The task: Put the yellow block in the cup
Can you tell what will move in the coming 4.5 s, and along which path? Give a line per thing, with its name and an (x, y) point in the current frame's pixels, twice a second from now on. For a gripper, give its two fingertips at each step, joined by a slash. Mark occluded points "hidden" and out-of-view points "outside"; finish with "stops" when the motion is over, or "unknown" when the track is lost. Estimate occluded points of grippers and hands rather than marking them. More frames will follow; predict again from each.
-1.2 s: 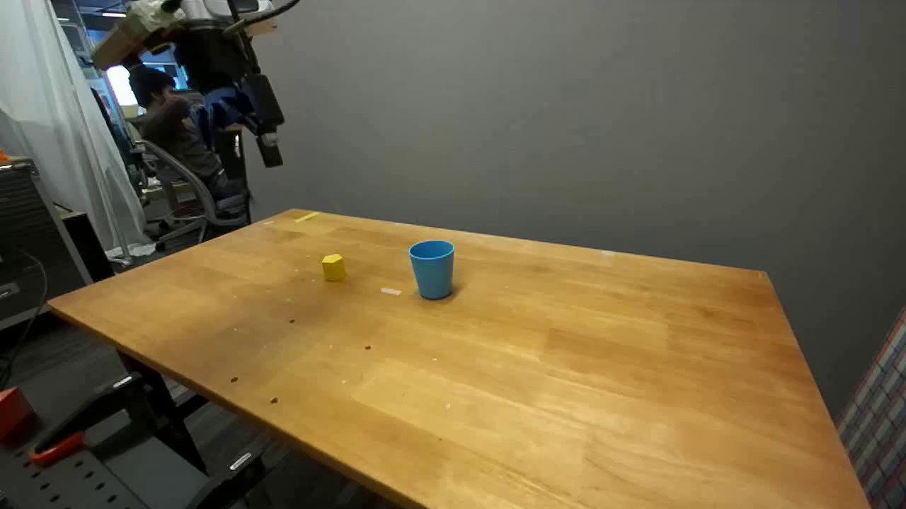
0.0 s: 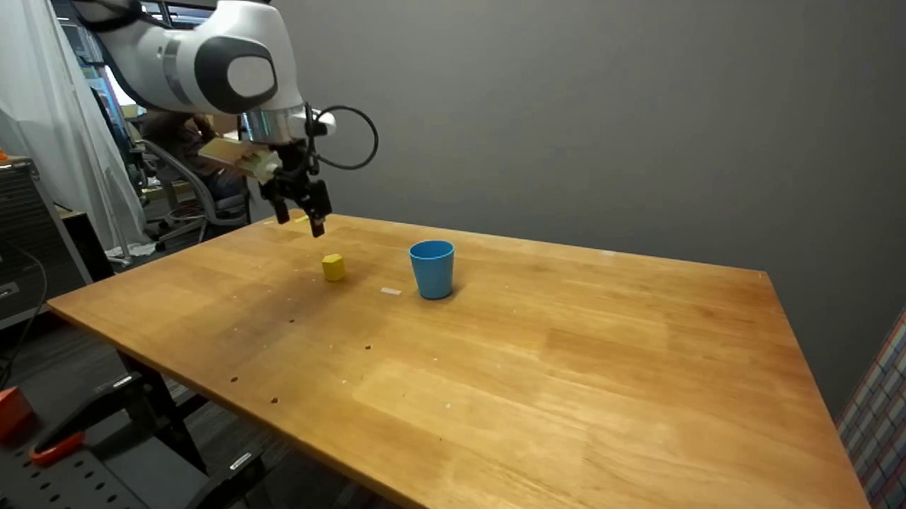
yellow block: (333, 267) (333, 267) (333, 267) (334, 266) (346, 259) (381, 238) (412, 221) hidden hidden hidden
gripper: (319, 236)/(286, 224) (356, 259)/(326, 251) (349, 262)/(322, 254) (342, 275)/(324, 268) (352, 266)/(343, 261) (389, 224)/(382, 220) (416, 231)/(412, 226) (422, 240)/(416, 230) (377, 186)/(358, 181) (308, 139)/(277, 137)

